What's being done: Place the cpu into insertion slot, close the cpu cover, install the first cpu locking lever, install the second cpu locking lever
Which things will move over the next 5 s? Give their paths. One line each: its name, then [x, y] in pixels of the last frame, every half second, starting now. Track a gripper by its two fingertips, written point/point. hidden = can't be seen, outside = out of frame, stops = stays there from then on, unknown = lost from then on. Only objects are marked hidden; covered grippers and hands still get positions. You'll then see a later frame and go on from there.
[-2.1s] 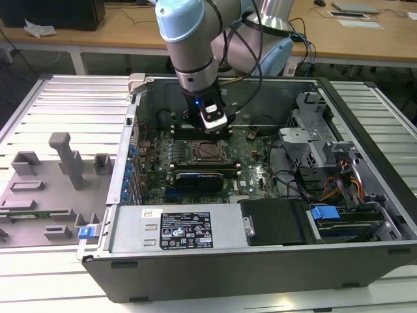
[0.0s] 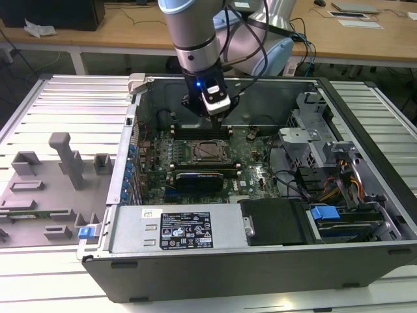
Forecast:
gripper: [217, 127]/[217, 127] [217, 129]/[217, 129] [209, 132]/[209, 132] [209, 135]/[209, 135] [212, 137]/[212, 137] [212, 137]/[212, 137] [213, 142]/[213, 142] [213, 145]/[213, 145] [209, 145]/[209, 145] stops

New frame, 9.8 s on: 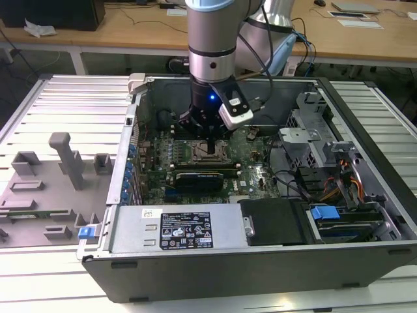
gripper: [211, 151]/[211, 151] [211, 153]/[211, 153] [211, 153]/[211, 153] [210, 153]/[210, 153] [210, 153]/[209, 153] [208, 154]/[208, 154] [207, 155]/[207, 155] [205, 155]/[205, 155] [203, 156]/[203, 156] [201, 157]/[201, 157] [198, 158]/[198, 158]

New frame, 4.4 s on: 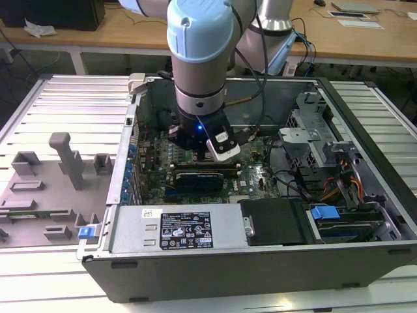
gripper: [202, 157]/[202, 157] [199, 158]/[199, 158] [195, 158]/[195, 158] [194, 159]/[194, 159] [192, 160]/[192, 160] [192, 160]/[191, 160] [191, 160]/[190, 160] [190, 160]/[190, 160] [190, 157]/[190, 157] [191, 156]/[191, 156] [194, 156]/[194, 156]

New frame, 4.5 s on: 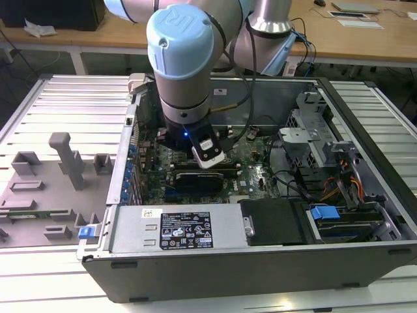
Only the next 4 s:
gripper: [191, 156]/[191, 156] [194, 156]/[194, 156] [200, 156]/[200, 156] [205, 157]/[205, 157] [206, 155]/[205, 155] [208, 153]/[208, 153] [208, 150]/[208, 150] [208, 148]/[208, 148] [209, 144]/[208, 144]

